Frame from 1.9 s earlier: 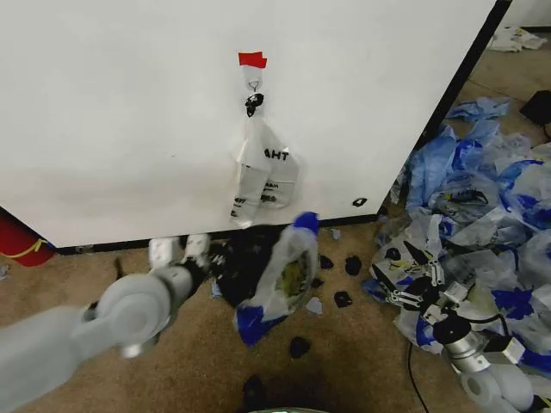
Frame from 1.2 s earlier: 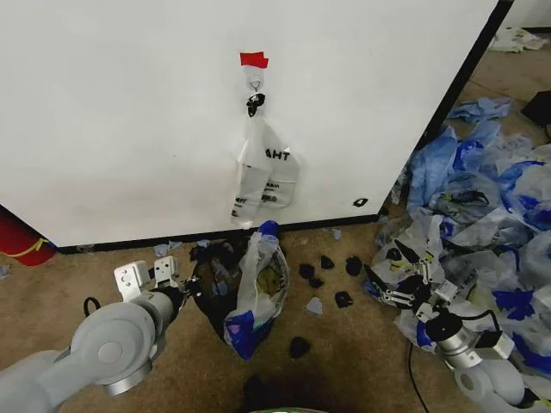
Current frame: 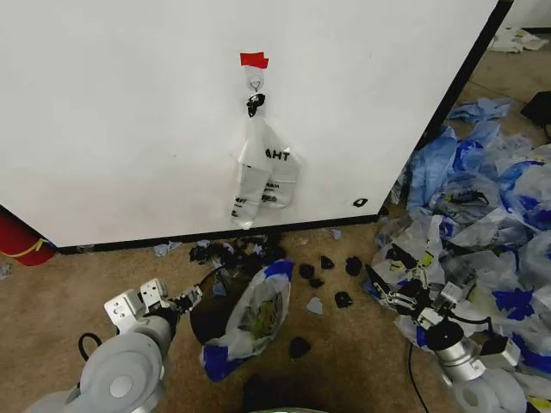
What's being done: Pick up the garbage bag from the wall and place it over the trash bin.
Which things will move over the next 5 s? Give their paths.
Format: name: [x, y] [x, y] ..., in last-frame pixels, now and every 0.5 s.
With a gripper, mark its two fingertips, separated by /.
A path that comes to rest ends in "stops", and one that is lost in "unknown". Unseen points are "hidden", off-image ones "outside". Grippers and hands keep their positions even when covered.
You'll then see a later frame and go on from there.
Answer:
translucent plastic bag with blue trim and yellow smiley: [251, 319] [250, 316] [250, 316] [250, 316] [250, 316] [250, 317] [253, 320] [276, 303] [307, 268] [321, 256] [324, 260]
black mesh trash bin: [238, 310] [238, 308] [238, 308] [238, 308] [238, 308] [238, 308] [239, 310] [259, 299] [290, 273] [304, 266] [308, 272]
robot's left gripper: [171, 297]/[198, 281] [157, 263]/[189, 246] [152, 266]/[184, 251] [152, 276]/[183, 260] [153, 280]/[185, 265] [156, 285]/[188, 270] [160, 286]/[191, 272] [159, 283]/[191, 269] [172, 258]/[203, 246] [232, 228]/[259, 224] [257, 229]/[285, 233]
robot's right gripper: [390, 246]/[369, 265] [343, 268]/[323, 272] [315, 297]/[291, 299] [294, 299]/[264, 298] [290, 297]/[260, 294] [280, 303]/[258, 301] [277, 302]/[273, 302] [287, 292]/[287, 292] [321, 239]/[321, 239] [333, 228]/[332, 228] [327, 231]/[327, 231]

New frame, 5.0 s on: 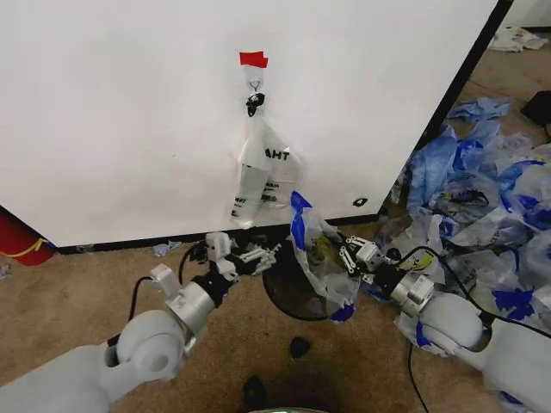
black mesh trash bin: [308, 272] [311, 275] [312, 275] [313, 274] [314, 274] [316, 272] [321, 267] [325, 262] [329, 259] [331, 252] [330, 252]
robot's left gripper: [257, 229]/[285, 233] [275, 226]/[305, 231] [284, 227]/[314, 231] [289, 225]/[307, 228] [294, 228]/[295, 229] [277, 227]/[277, 227] [269, 228]/[269, 228] [264, 232]/[264, 232] [262, 236]/[262, 236] [258, 246]/[260, 246] [244, 245]/[260, 245]
robot's right gripper: [327, 231]/[327, 231] [330, 236]/[330, 237] [331, 236]/[331, 236] [332, 236]/[332, 236] [333, 239]/[332, 239] [339, 231]/[339, 231] [348, 228]/[348, 228] [355, 221]/[355, 221] [360, 217]/[360, 217] [365, 211]/[364, 211] [364, 212]/[364, 213]

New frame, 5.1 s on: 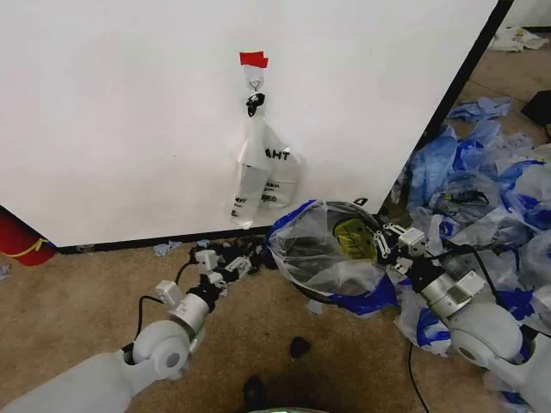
translucent plastic bag with blue trim and yellow smiley: [332, 257] [331, 252] [330, 247] [329, 245] [330, 244] [331, 243] [331, 241] [332, 233] stops
black mesh trash bin: [330, 252] [328, 247] [326, 242] [325, 240] [327, 240] [328, 238] [329, 235] [333, 225] [335, 218] stops
robot's left gripper: [232, 243]/[252, 242] [245, 251]/[274, 250] [261, 257]/[290, 253] [287, 261]/[316, 254] [291, 263]/[318, 257] [296, 260]/[306, 258] [299, 262]/[299, 262] [289, 275]/[289, 275] [292, 274]/[292, 274] [287, 264]/[287, 264] [285, 260]/[285, 260]
robot's right gripper: [365, 212]/[365, 212] [369, 202]/[368, 202] [364, 203]/[363, 203] [362, 205]/[361, 206] [364, 204]/[364, 204] [365, 204]/[365, 204] [366, 201]/[365, 201] [373, 192]/[373, 192] [378, 186]/[378, 186] [375, 189]/[375, 189] [374, 194]/[374, 194]

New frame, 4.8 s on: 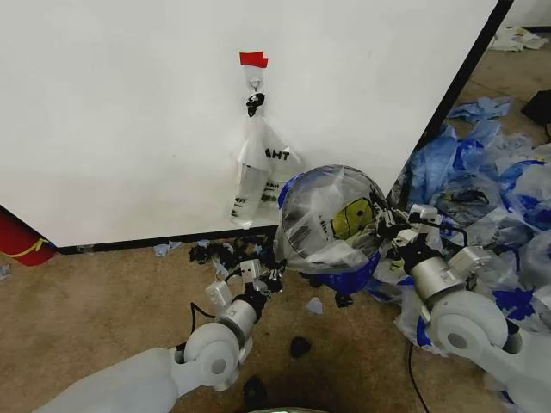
translucent plastic bag with blue trim and yellow smiley: [332, 230] [331, 231] [327, 219] [325, 217] stops
black mesh trash bin: [333, 218] [332, 219] [332, 209] [331, 209] [330, 212] [329, 211] stops
robot's left gripper: [286, 261]/[286, 261] [285, 261]/[285, 261] [285, 271]/[298, 268] [278, 271]/[302, 263] [276, 275]/[298, 265] [292, 278]/[313, 266] [299, 271]/[315, 261] [304, 267]/[309, 263] [304, 266]/[304, 266] [299, 271]/[300, 271] [291, 273]/[291, 273]

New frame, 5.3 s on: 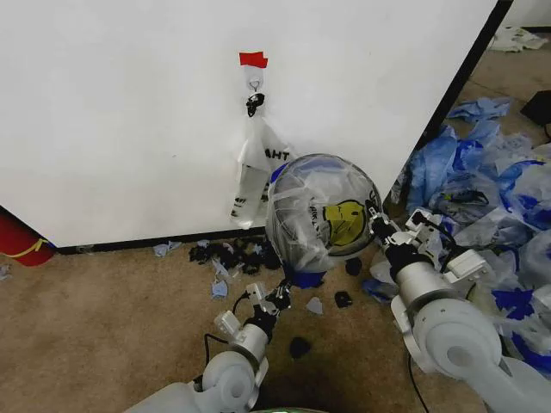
translucent plastic bag with blue trim and yellow smiley: [321, 219] [328, 224] [334, 231] [335, 228] [336, 224] [333, 226] [332, 226] [332, 228] [333, 232] [330, 234] [322, 232]
black mesh trash bin: [326, 208] [331, 214] [335, 222] [335, 223] [336, 221] [334, 223] [336, 223] [336, 226] [333, 231] [330, 233] [323, 231]
robot's left gripper: [292, 275]/[292, 275] [284, 281]/[292, 279] [236, 284]/[256, 276] [242, 230]/[265, 227] [313, 227]/[321, 227] [324, 230]/[324, 230] [320, 224]/[320, 224] [318, 220]/[318, 220] [320, 225]/[321, 225] [328, 233]/[328, 233] [339, 228]/[339, 228]
robot's right gripper: [372, 200]/[372, 200] [373, 201]/[372, 200] [377, 208]/[377, 208] [377, 196]/[377, 196] [373, 192]/[372, 192] [370, 194]/[370, 195] [365, 195]/[365, 195] [362, 196]/[362, 197] [363, 204]/[363, 205] [362, 205]/[362, 205] [353, 202]/[353, 202]

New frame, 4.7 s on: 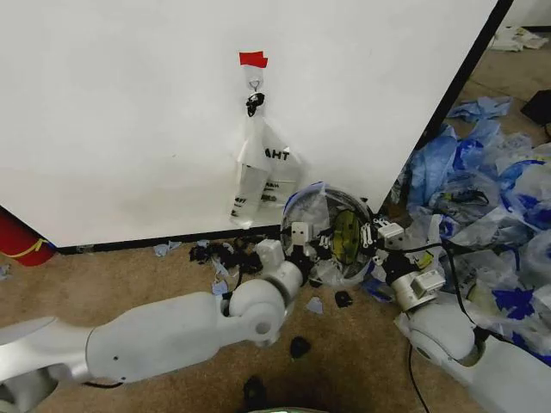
translucent plastic bag with blue trim and yellow smiley: [328, 235] [319, 231] [315, 232] [309, 242] [303, 248] [297, 253] [294, 255] [294, 255] [295, 253] [300, 248] [313, 234]
black mesh trash bin: [328, 233] [320, 229] [317, 230] [311, 237] [305, 242] [300, 246] [297, 247] [297, 246] [297, 247] [301, 244] [314, 234]
robot's left gripper: [336, 228]/[336, 228] [335, 227]/[335, 227] [332, 226]/[332, 226] [329, 220]/[329, 220] [330, 219]/[330, 219] [327, 219]/[327, 219] [327, 220]/[327, 220] [320, 211]/[320, 211] [328, 235]/[328, 235] [324, 227]/[324, 227] [333, 226]/[334, 226]
robot's right gripper: [359, 205]/[359, 205] [350, 200]/[350, 200] [349, 200]/[348, 201] [341, 208]/[340, 208] [335, 214]/[334, 214] [331, 217]/[330, 217] [329, 218]/[329, 218] [329, 221]/[328, 221] [330, 217]/[330, 217] [338, 208]/[338, 209] [352, 202]/[352, 202]

